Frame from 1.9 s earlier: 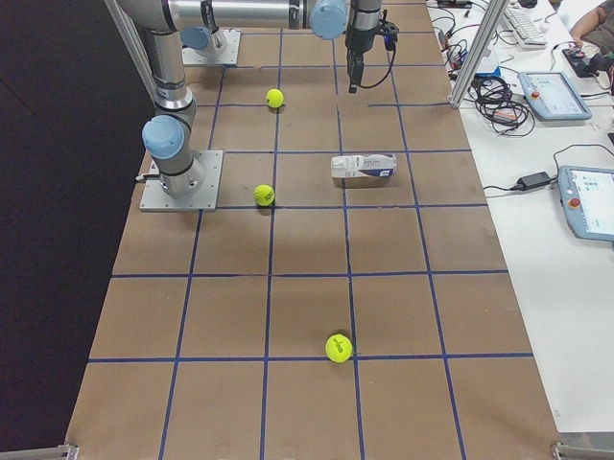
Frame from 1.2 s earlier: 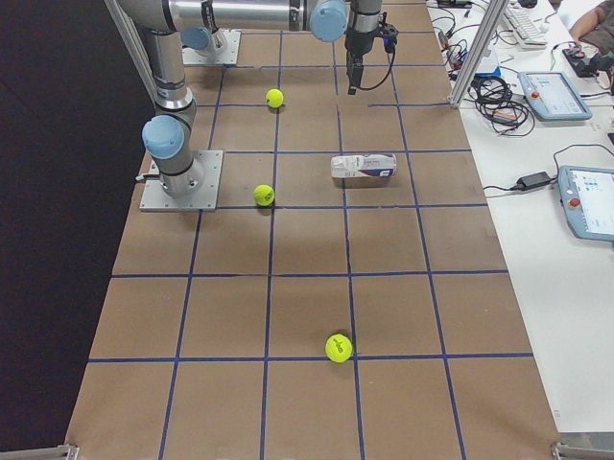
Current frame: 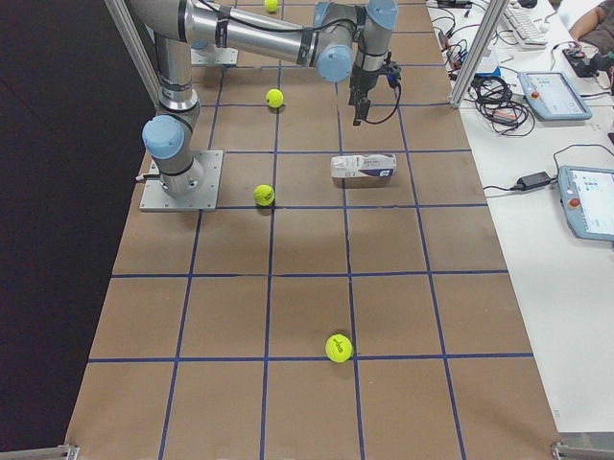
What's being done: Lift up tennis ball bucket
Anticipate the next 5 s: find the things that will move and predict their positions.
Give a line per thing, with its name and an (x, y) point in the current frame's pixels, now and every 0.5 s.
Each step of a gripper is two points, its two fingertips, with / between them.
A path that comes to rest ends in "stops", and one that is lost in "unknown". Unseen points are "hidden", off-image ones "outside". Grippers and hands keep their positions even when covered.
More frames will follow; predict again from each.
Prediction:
white tennis ball can: (364, 166) (364, 166) (364, 166) (364, 166) (364, 166) (364, 166) (364, 166) (367, 159) (370, 137) (372, 103) (374, 93)
robot's right gripper: (352, 106)/(356, 125) (359, 129)/(363, 148) (365, 145)/(369, 164) (366, 152)/(370, 171) (367, 158)/(370, 176) (368, 159)/(371, 178) (369, 160)/(372, 177) (370, 160)/(373, 174) (375, 132)/(384, 145) (375, 92)/(390, 99) (370, 82)/(387, 82)

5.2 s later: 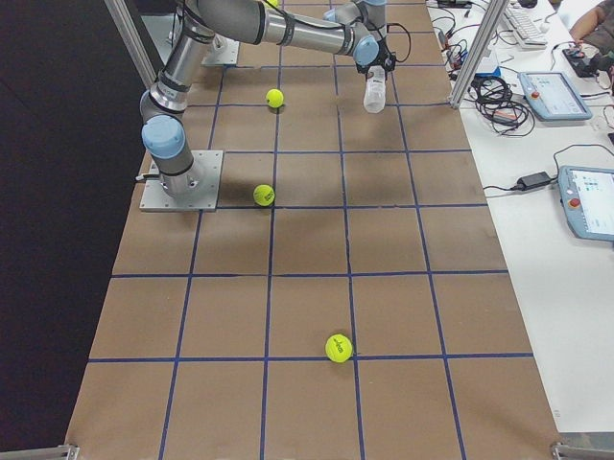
robot's left gripper: outside outside outside outside/(351, 5) (362, 15)/(366, 24) (363, 37)/(367, 40) (361, 61)/(365, 59) (357, 76)/(363, 71) (361, 82)/(366, 77) (364, 82)/(365, 80) (369, 62)/(369, 61)
robot's right gripper: (367, 81)/(384, 80) (364, 86)/(380, 83) (364, 90)/(380, 87) (361, 94)/(378, 91) (358, 95)/(379, 91) (366, 81)/(388, 75) (374, 59)/(399, 60) (366, 71)/(384, 86) (345, 77)/(353, 96) (344, 78)/(348, 96) (346, 78)/(348, 97)

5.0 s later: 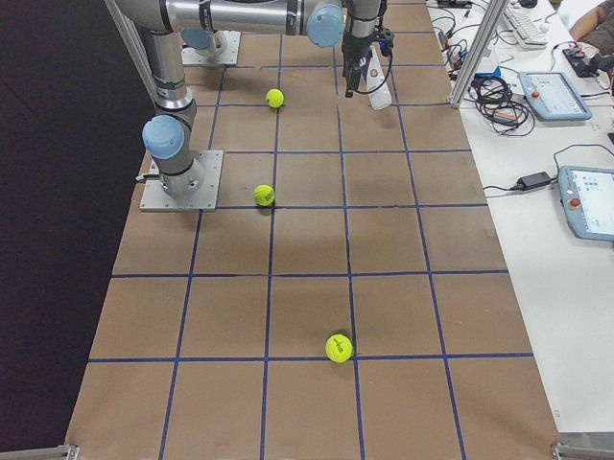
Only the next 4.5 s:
white tennis ball can: (376, 80) (377, 64) (377, 48) (378, 50) (378, 54) stops
robot's left gripper: (369, 60)/(369, 60) (377, 37)/(377, 37) (375, 26)/(375, 27) (373, 31)/(373, 32) (372, 42)/(372, 43) (375, 39)/(369, 47) (375, 7)/(365, 21) outside outside outside

